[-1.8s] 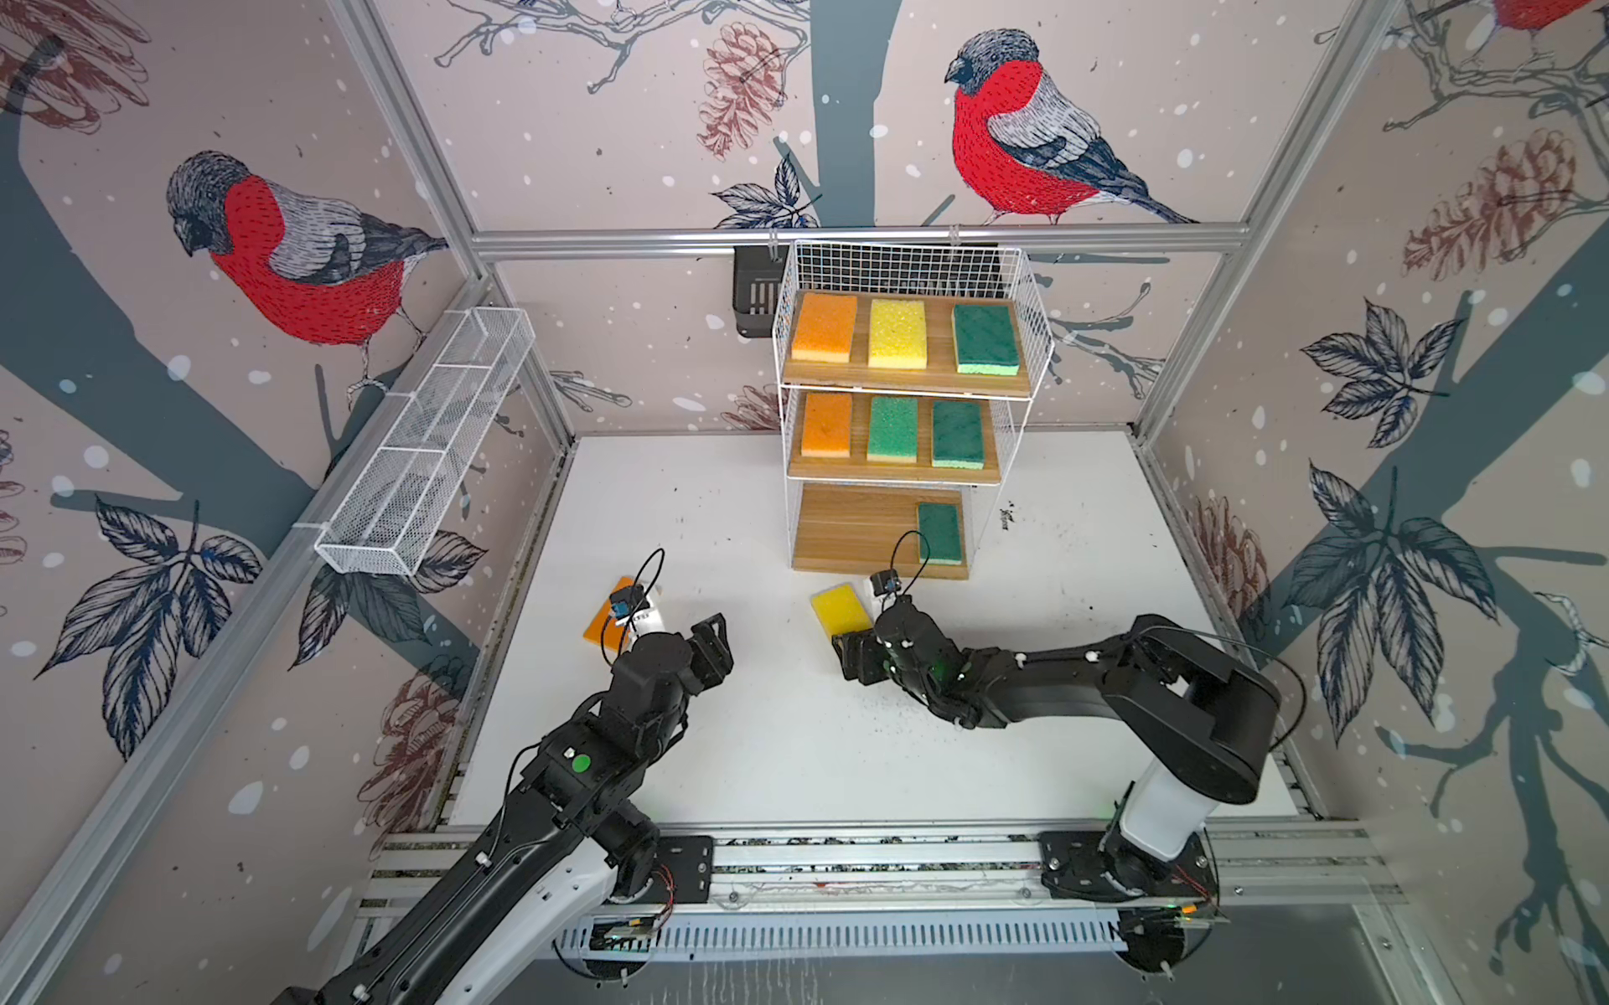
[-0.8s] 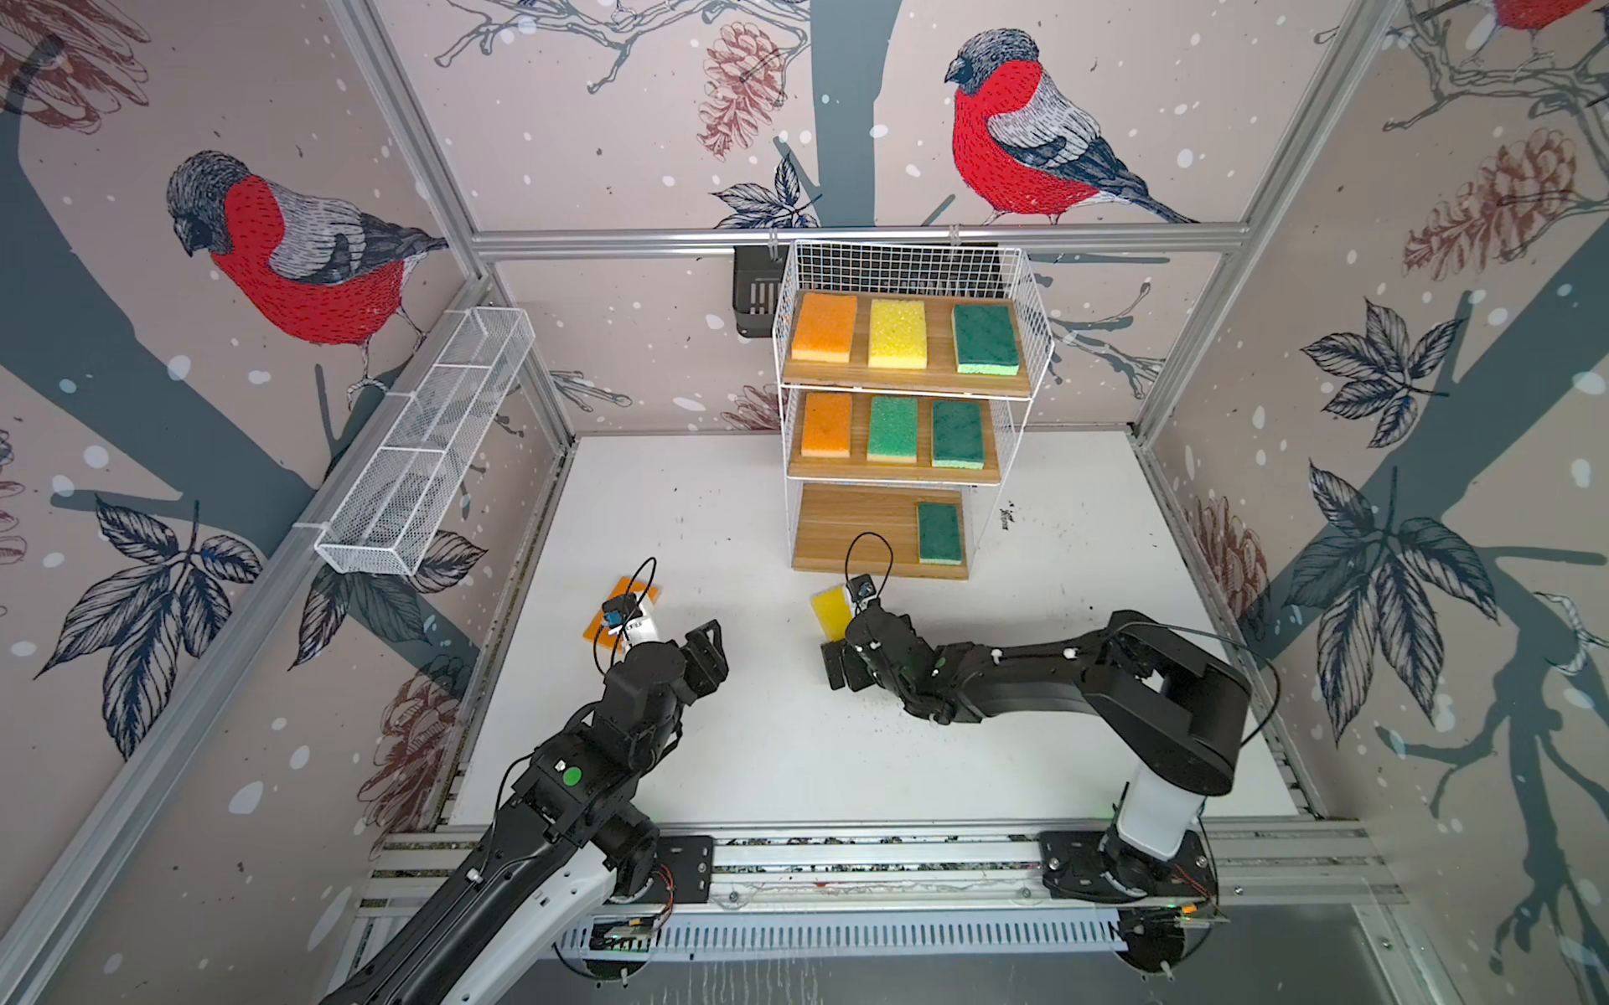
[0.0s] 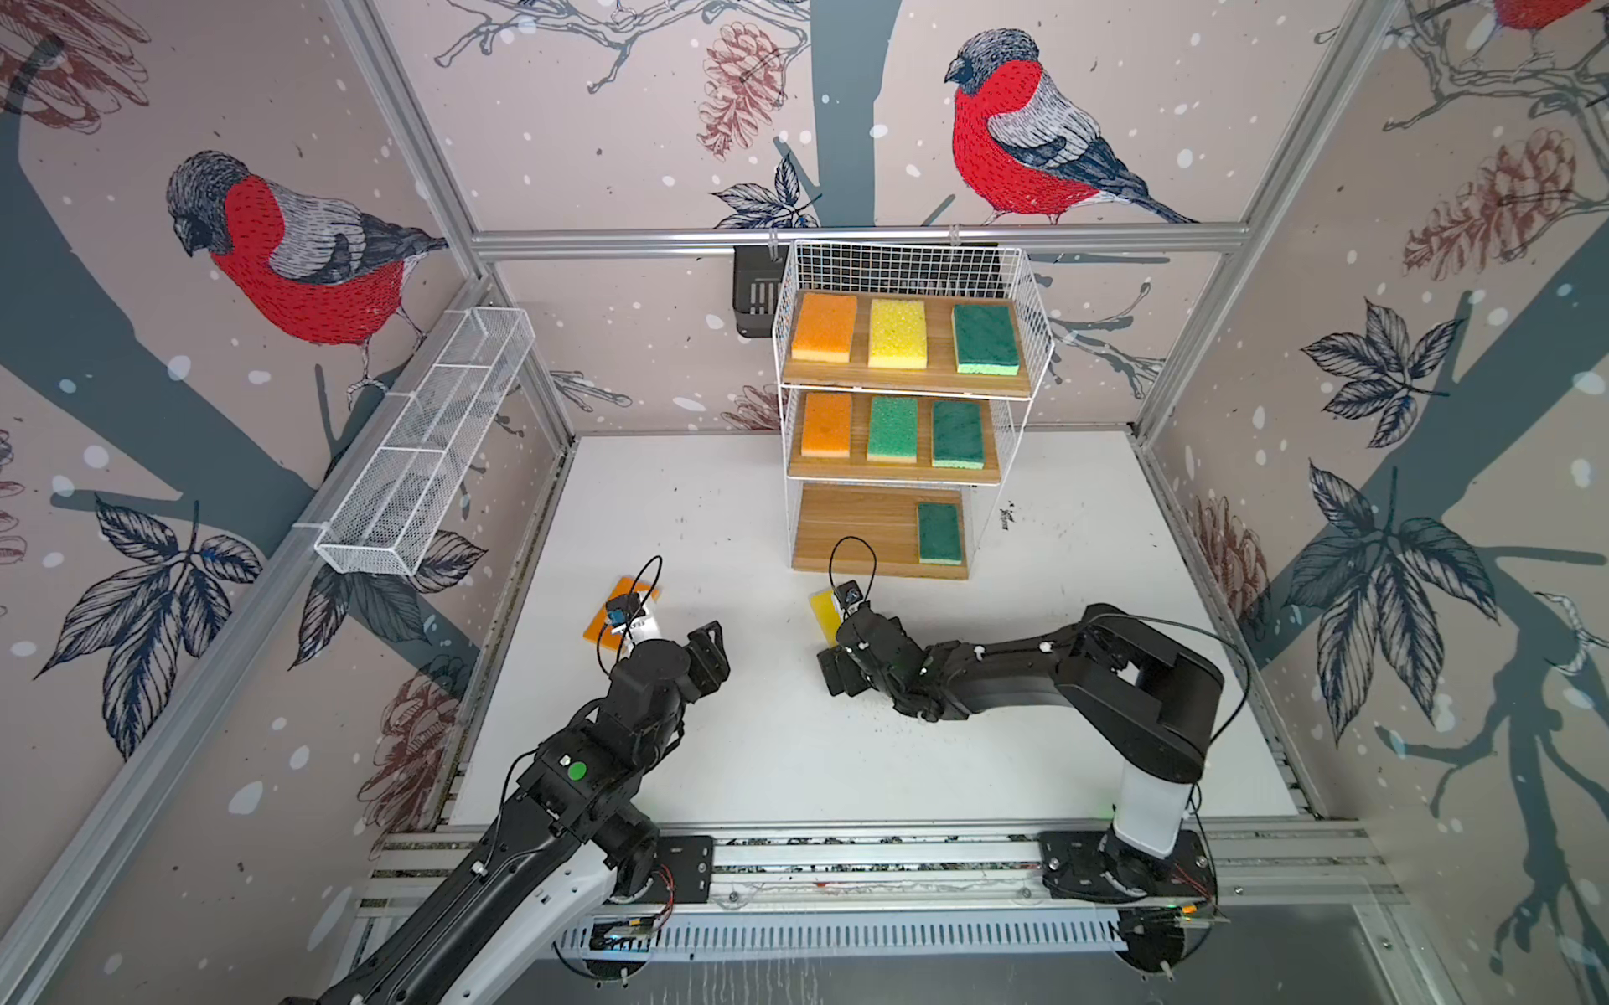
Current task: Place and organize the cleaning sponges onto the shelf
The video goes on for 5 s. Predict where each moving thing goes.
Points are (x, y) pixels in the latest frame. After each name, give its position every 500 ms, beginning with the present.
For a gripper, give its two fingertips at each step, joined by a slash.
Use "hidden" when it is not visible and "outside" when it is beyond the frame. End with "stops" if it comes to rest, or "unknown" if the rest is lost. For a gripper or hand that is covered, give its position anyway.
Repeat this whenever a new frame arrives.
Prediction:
yellow sponge: (842, 621) (837, 621) (837, 619) (837, 618) (837, 618) (852, 615) (867, 590) (874, 560) (879, 540) (883, 530) (885, 525)
robot's right gripper: (820, 657)/(870, 632) (819, 649)/(866, 627) (827, 638)/(861, 624) (826, 638)/(858, 625) (827, 637)/(855, 626) (845, 638)/(874, 629) (859, 610)/(889, 606) (865, 575)/(892, 577) (866, 558)/(894, 562) (867, 544)/(895, 548) (868, 539)/(895, 542)

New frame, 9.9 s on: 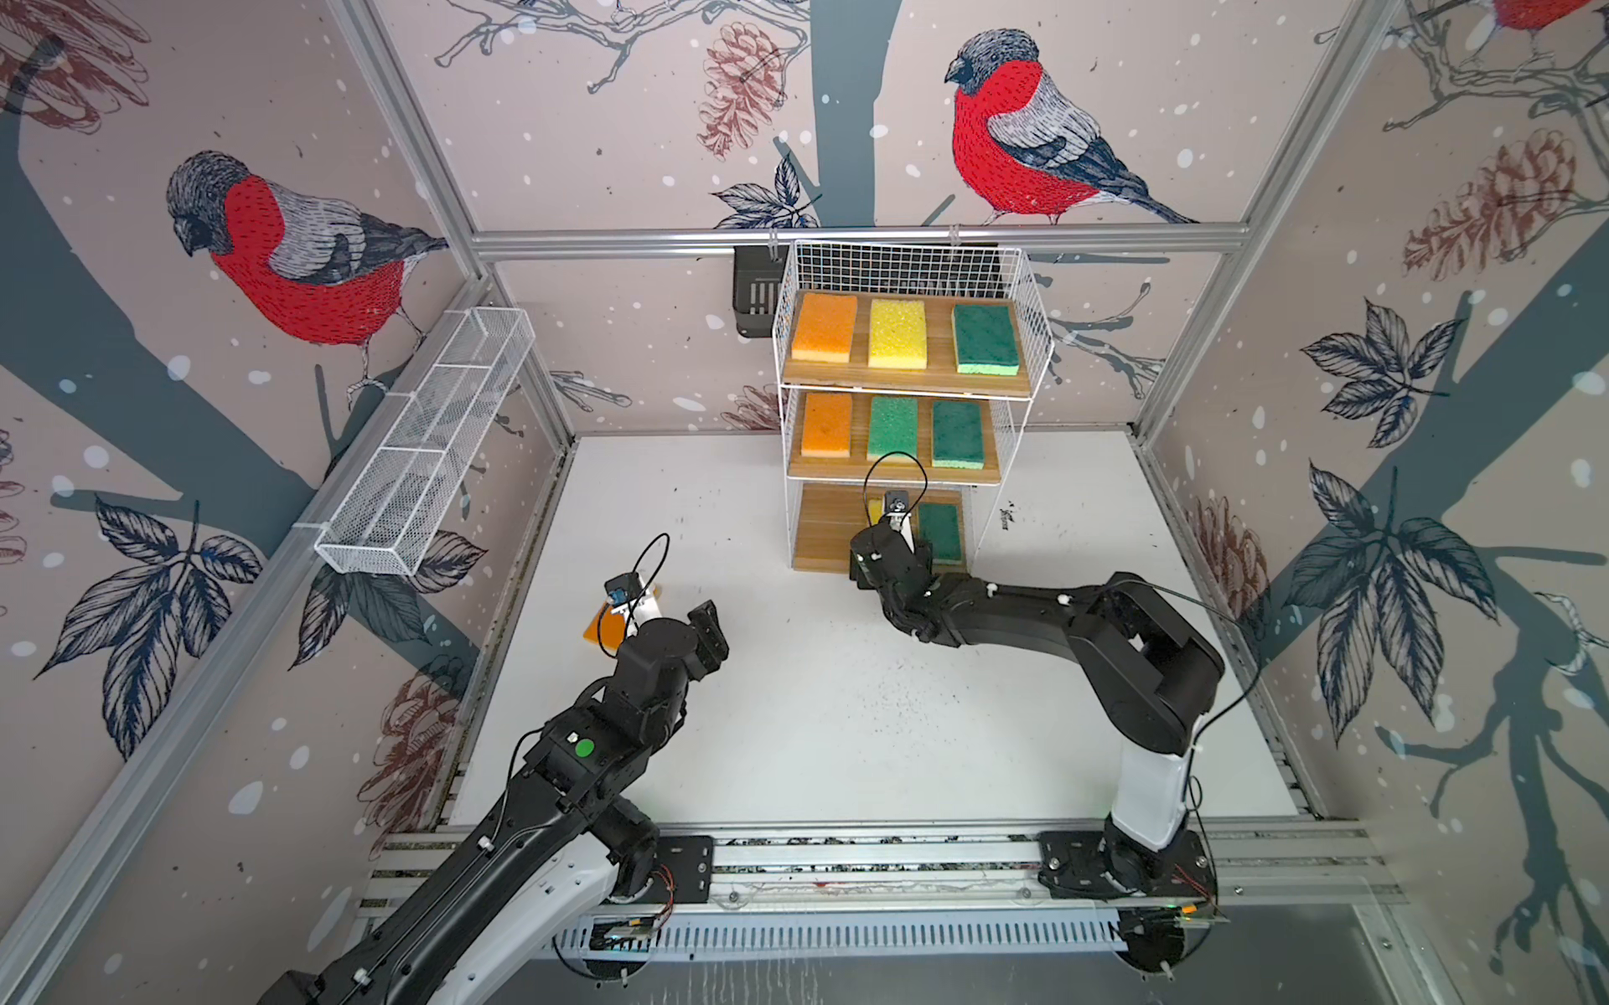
orange sponge: (621, 613) (621, 613) (621, 613) (621, 613) (621, 613) (621, 613) (621, 613) (621, 613) (646, 626) (681, 647) (721, 671)
robot's left gripper: (668, 623)/(712, 605) (671, 606)/(717, 589) (630, 613)/(670, 587) (592, 622)/(627, 590) (554, 622)/(577, 595) (552, 610)/(564, 597) (564, 609)/(574, 598) (589, 606)/(600, 595) (616, 617)/(628, 606) (656, 628)/(670, 617) (693, 655)/(711, 643)
robot's right gripper: (859, 541)/(906, 541) (868, 558)/(919, 556) (889, 572)/(943, 568) (883, 581)/(936, 574) (873, 589)/(923, 582) (873, 596)/(922, 589) (878, 599)/(926, 593) (884, 600)/(931, 595) (901, 606)/(948, 603) (914, 614)/(962, 613) (921, 616)/(968, 616)

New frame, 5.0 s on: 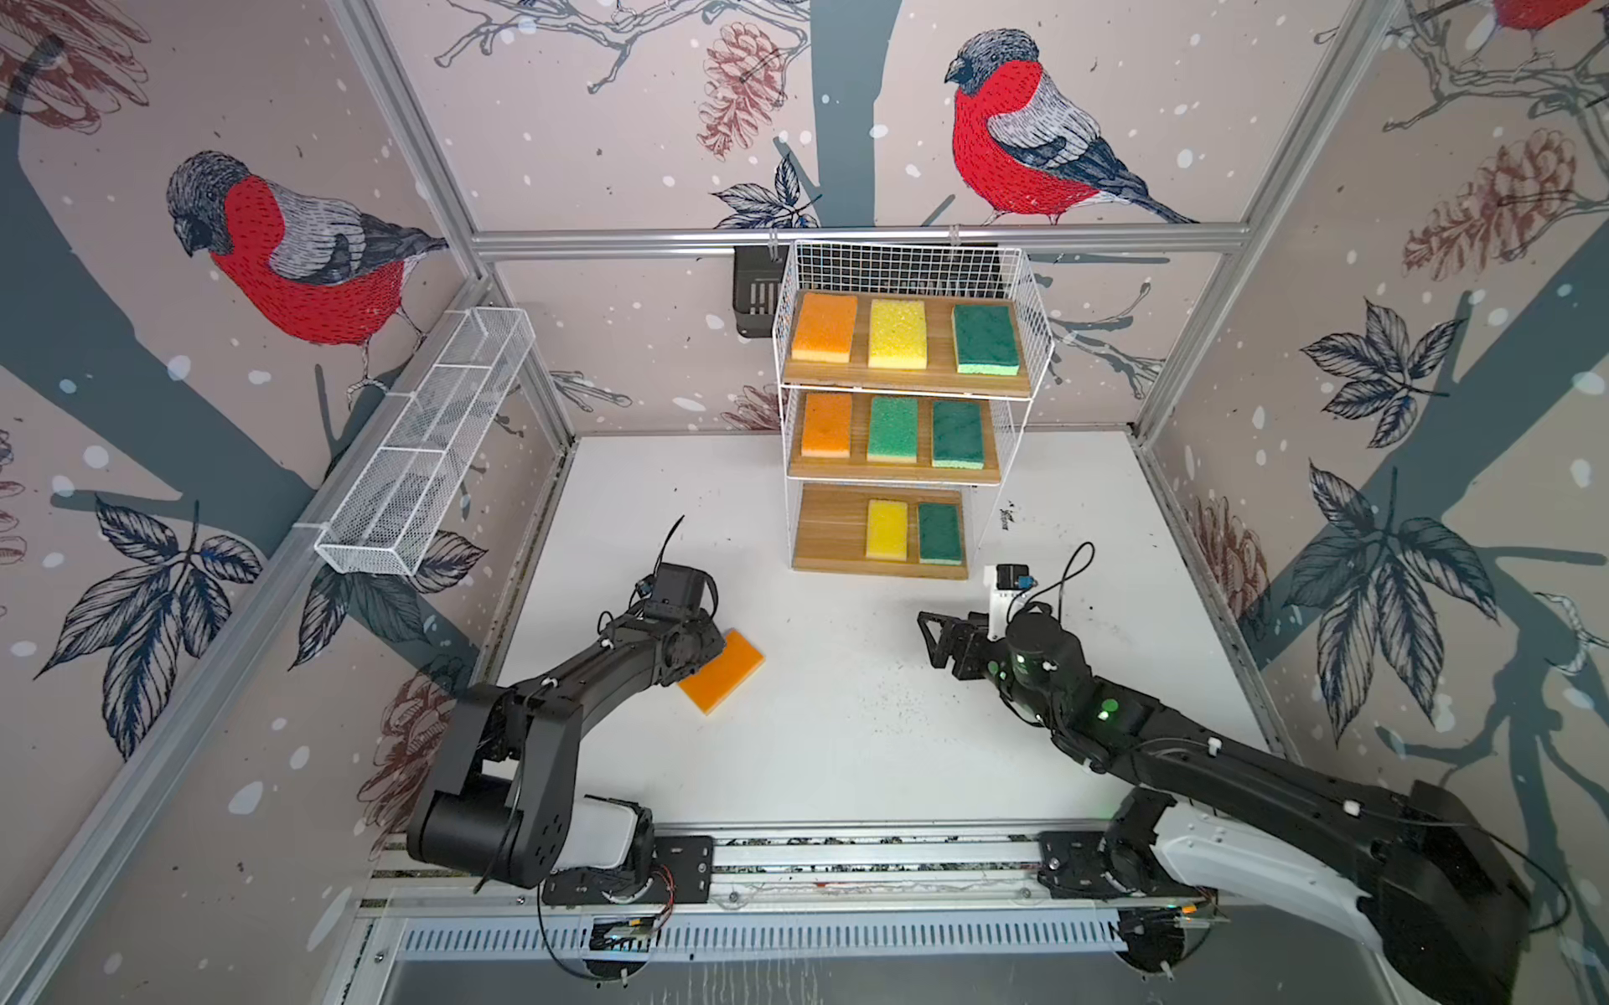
orange sponge: (721, 671) (742, 696) (742, 696) (742, 698) (757, 691) (771, 680) (783, 672) (793, 667) (803, 663) stops
robot's left gripper: (693, 655)/(711, 643) (714, 680)/(743, 661) (711, 664)/(765, 653) (719, 687)/(771, 684) (731, 706)/(771, 704) (762, 688)/(798, 685) (804, 653)/(840, 651) (757, 652)/(810, 652) (753, 676)/(806, 678) (774, 691)/(826, 703) (776, 685)/(828, 703)
robot's right gripper: (921, 616)/(968, 616) (923, 621)/(970, 622) (917, 628)/(964, 625) (929, 634)/(974, 631) (935, 645)/(979, 642) (942, 648)/(987, 646) (964, 649)/(1009, 648) stops

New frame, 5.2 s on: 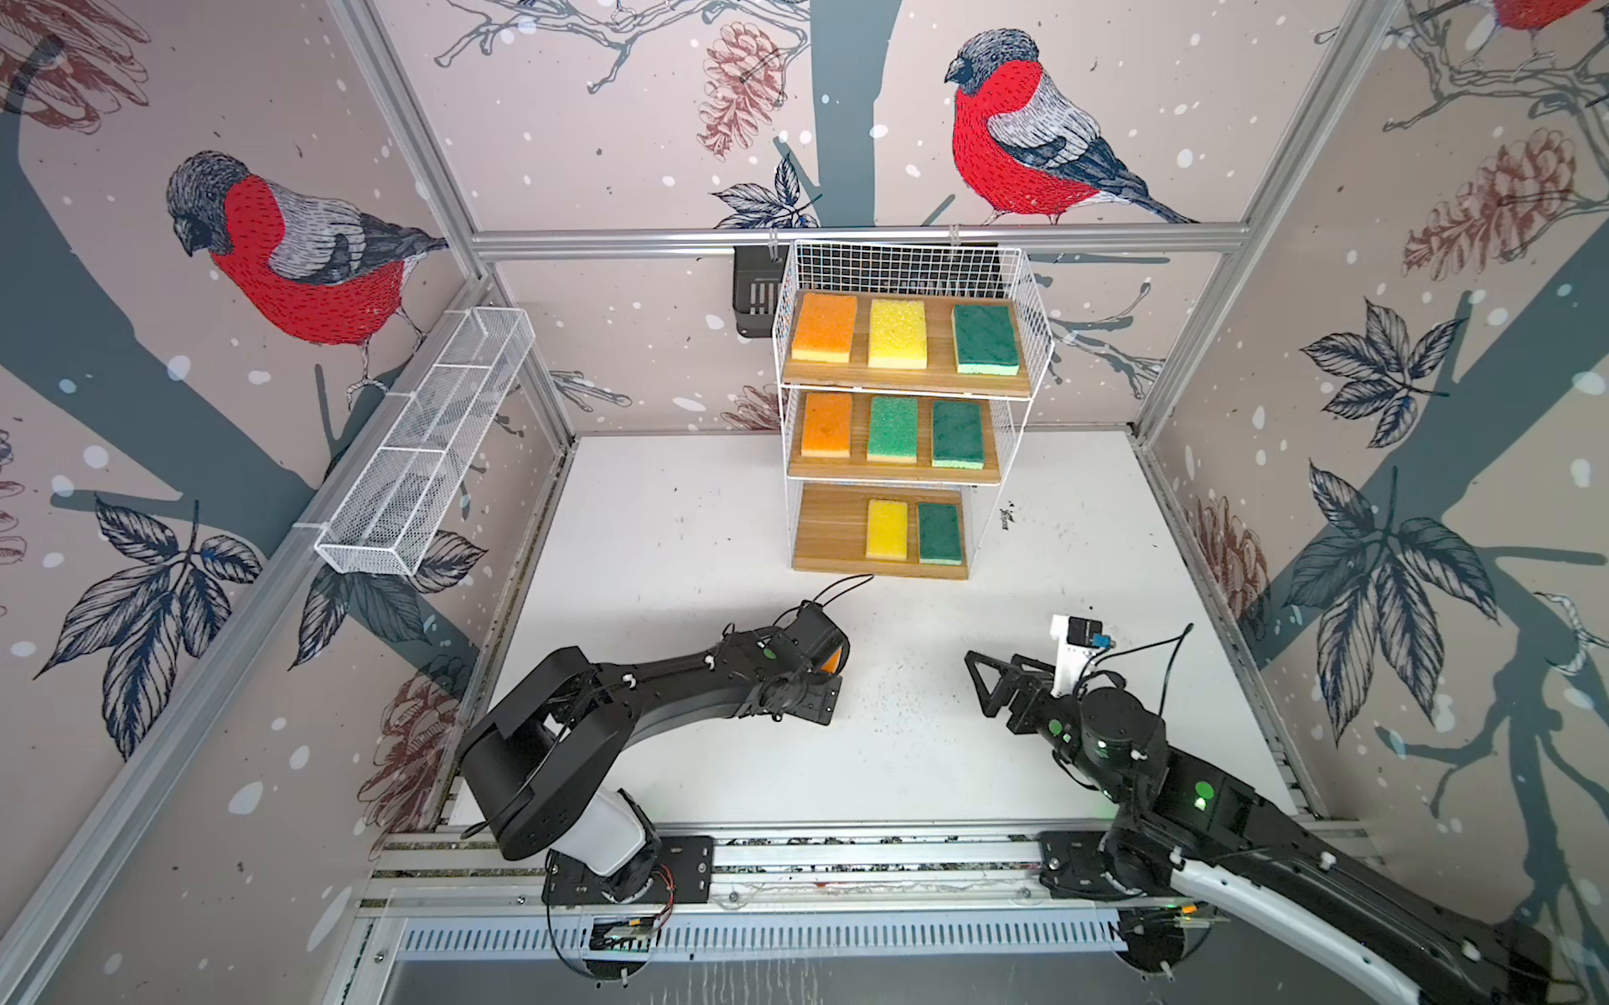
orange sponge: (814, 668) (814, 668) (814, 666) (821, 642) (830, 611) (833, 578) (834, 557) (835, 544) (835, 535) stops
robot's left gripper: (775, 683)/(827, 699) (783, 677)/(831, 692) (793, 682)/(828, 689) (805, 669)/(840, 672) (809, 626)/(846, 627) (800, 602)/(836, 603) (809, 578)/(845, 579) (811, 566)/(846, 566) (817, 550)/(851, 551) stops
robot's right gripper: (968, 656)/(1011, 659) (970, 657)/(1014, 661) (969, 657)/(1018, 665) (977, 630)/(1030, 645) (976, 618)/(1028, 632) (975, 614)/(1028, 627) stops

